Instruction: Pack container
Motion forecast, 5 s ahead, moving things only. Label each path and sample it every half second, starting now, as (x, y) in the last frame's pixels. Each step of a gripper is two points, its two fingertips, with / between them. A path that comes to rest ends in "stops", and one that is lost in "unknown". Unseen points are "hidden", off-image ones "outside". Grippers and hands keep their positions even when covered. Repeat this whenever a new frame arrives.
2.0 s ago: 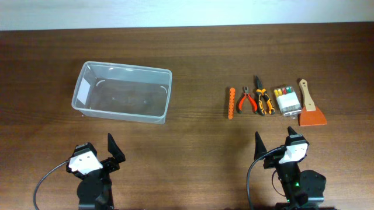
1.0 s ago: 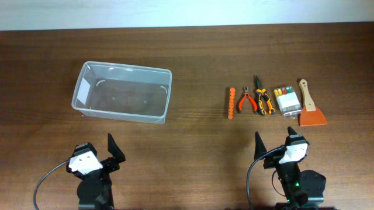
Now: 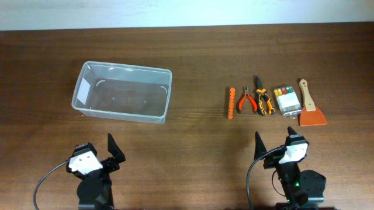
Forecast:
robot's right gripper: (258, 133)/(287, 128) (256, 134)/(285, 128) (254, 134)/(283, 128) (254, 129)/(281, 124) (275, 78)/(311, 78) (297, 70)/(323, 74) (307, 85)/(331, 89) (302, 95)/(318, 97) (302, 100)/(317, 103) (302, 105)/(314, 107) (304, 105)/(313, 107)

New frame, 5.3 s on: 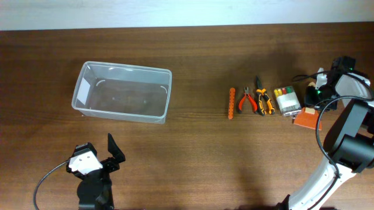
clear plastic container: (122, 92) (122, 92) (122, 92) (122, 92) (124, 92) (140, 93) (161, 89) (169, 86) (172, 85) stops
orange scraper with wooden handle: (309, 109) (304, 82) (237, 68) (147, 80) (143, 100) (159, 106) (175, 104) (182, 101) (185, 99) stops
clear pack of colourful screwdrivers: (288, 101) (284, 96) (282, 94) (282, 94) (282, 94) (282, 94) (282, 94) hidden hidden (282, 94) (282, 94)
robot's right gripper: (305, 106)/(312, 107) (311, 72)/(318, 74) (227, 60)/(235, 59) (131, 76)/(137, 69) (139, 102)/(144, 93) (152, 113)/(167, 94) (178, 100)/(196, 85) (186, 92)/(202, 77) (257, 31)/(287, 26) (284, 74)/(309, 75) (277, 94)/(300, 93)

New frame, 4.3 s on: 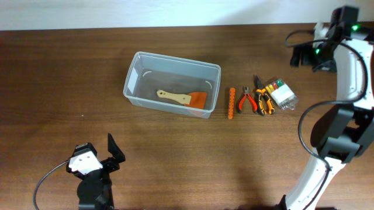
clear pack of colourful screwdrivers: (282, 94) (282, 94) (282, 94) (283, 94) (284, 92) (275, 77) (228, 50) (210, 73) (198, 85) stops
robot's right gripper: (291, 62)/(317, 66) (277, 93)/(300, 92) (275, 97)/(297, 93) (275, 96)/(295, 87) (276, 99)/(291, 93) (278, 78)/(292, 77) (200, 55)/(213, 46) (185, 90)/(190, 77) (187, 87)/(200, 67) (232, 35)/(263, 27) (261, 93)/(285, 94)

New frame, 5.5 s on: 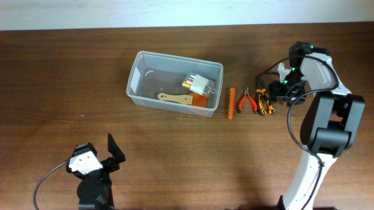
orange and black long-nose pliers: (264, 97) (264, 97) (259, 85) (241, 51) (180, 62) (163, 80) (164, 87) stops
small red cutting pliers: (247, 100) (247, 100) (247, 100) (247, 100) (247, 100) hidden hidden (247, 100) (247, 100) (248, 100) (250, 86)
robot's right gripper: (269, 105)/(285, 106) (267, 110)/(277, 110) (271, 108)/(272, 108) (261, 67)/(263, 66) (181, 66)/(182, 64) (174, 79)/(176, 70) (183, 58)/(198, 44) (257, 73)/(274, 75) (250, 108)/(262, 110) (256, 110)/(258, 111) (257, 110)/(258, 110)

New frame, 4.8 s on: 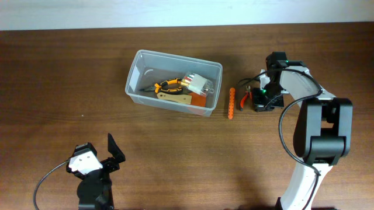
small red cutting pliers: (249, 99) (252, 61) (178, 63) (165, 76) (152, 89) stops
orange socket holder strip: (231, 103) (231, 103) (231, 103) (231, 103) (231, 103) (231, 103) (232, 103) (234, 103) (225, 94) (198, 72) (177, 76)
robot's right gripper: (257, 111)/(257, 111) (261, 66)/(261, 66) (189, 67)/(189, 67) (171, 79)/(172, 77) (179, 85)/(188, 70) (270, 52)/(289, 54) (232, 96)/(246, 97) (230, 108)/(240, 108) (234, 108)/(236, 108) (227, 49)/(229, 48) (179, 81)/(179, 79)

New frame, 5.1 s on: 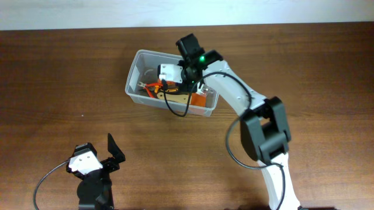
orange socket holder strip: (174, 82) hidden (170, 74) stops
robot's right gripper: (177, 84)/(177, 82) (171, 90)/(178, 67) (197, 54)/(225, 38) (230, 55)/(261, 48) (230, 55)/(261, 48) (244, 45)/(280, 36) (273, 99)/(312, 94) (261, 146)/(291, 142) (256, 149)/(285, 145) stops

